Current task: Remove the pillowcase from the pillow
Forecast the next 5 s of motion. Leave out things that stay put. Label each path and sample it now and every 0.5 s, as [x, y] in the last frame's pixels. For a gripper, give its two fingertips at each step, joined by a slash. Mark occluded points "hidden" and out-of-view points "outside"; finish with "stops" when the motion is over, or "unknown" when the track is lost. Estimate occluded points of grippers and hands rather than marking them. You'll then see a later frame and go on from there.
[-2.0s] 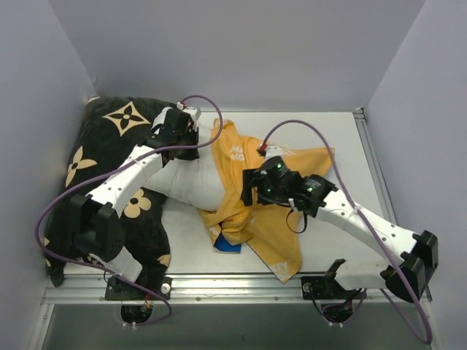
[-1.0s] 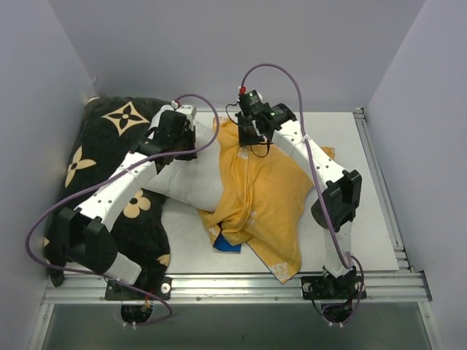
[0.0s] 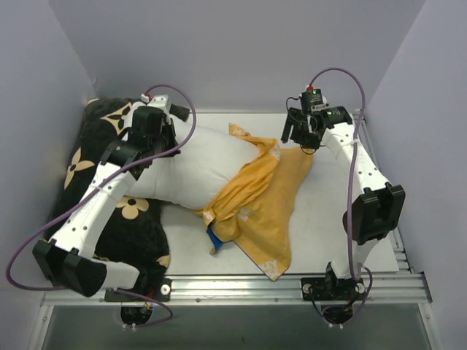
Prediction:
white pillow: [203, 171] [201, 171] [200, 169] [194, 159] [188, 153] [192, 161] [191, 177] [189, 183] [190, 185] [192, 172] [197, 158]
orange pillowcase: [259, 201] [253, 201] [254, 199] [257, 193] [275, 175] [282, 178] [275, 188] [274, 191] [281, 194] [287, 197] [289, 197]
robot's left gripper: [177, 144]/[177, 144] [175, 142]/[175, 142] [175, 141]/[175, 141] [169, 123]/[169, 123] [161, 114]/[161, 114] [168, 129]/[168, 129] [178, 161]/[178, 161] [177, 179]/[177, 179] [178, 180]/[178, 180] [171, 163]/[171, 163] [168, 133]/[168, 133]
robot's right gripper: [285, 141]/[302, 145] [245, 192]/[271, 186] [227, 196]/[239, 194] [266, 199]/[269, 199] [300, 175]/[302, 176] [310, 181]/[314, 184] [277, 155]/[301, 156] [243, 145]/[263, 141] [281, 140]/[283, 140] [306, 144]/[308, 145] [325, 145]/[327, 147]

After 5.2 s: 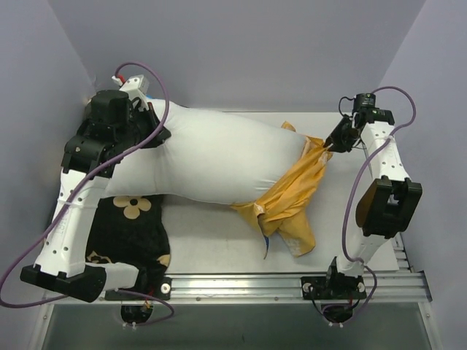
white pillow: [198, 153] [172, 164] [172, 164] [173, 161] [172, 156] [171, 159] [198, 167] [221, 174] [248, 189] [247, 191] [247, 194]
orange pillowcase: [290, 197] [253, 208] [253, 208] [257, 206] [270, 194] [293, 177] [313, 171] [336, 180] [347, 190] [347, 186] [349, 178]
robot's left gripper: [168, 132]/[168, 132] [159, 136]/[159, 136] [160, 134]/[160, 134] [162, 127]/[162, 127] [148, 112]/[148, 112] [148, 111]/[148, 111] [173, 125]/[173, 125] [199, 121]/[199, 121] [224, 141]/[236, 145] [274, 151]/[293, 157] [269, 184]/[276, 185]
robot's right gripper: [326, 146]/[330, 150] [273, 156]/[297, 158] [215, 220]/[238, 210] [238, 225]/[241, 223] [287, 208]/[290, 208] [317, 181]/[320, 183] [331, 147]/[334, 148] [335, 138]/[339, 139] [345, 118]/[348, 119] [340, 112]/[343, 112] [351, 103]/[355, 104]

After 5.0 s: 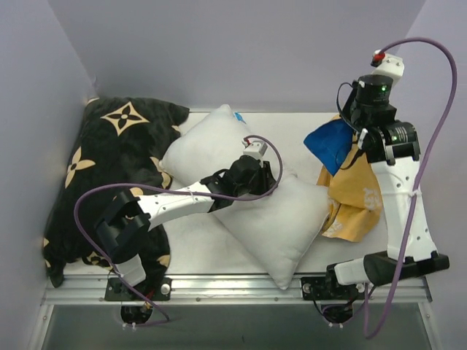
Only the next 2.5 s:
orange pillowcase: [348, 180] [357, 152] [321, 143] [312, 144] [311, 140] [310, 138]
robot's left gripper: [269, 184]/[276, 185] [263, 189]/[270, 190] [260, 189]/[273, 193] [241, 157]/[260, 163] [192, 165]/[217, 169] [186, 175]/[212, 180]
robot's right gripper: [351, 103]/[355, 104] [378, 67]/[382, 69] [340, 95]/[343, 96] [304, 140]/[332, 151] [274, 176]/[303, 178] [283, 183]/[313, 186]

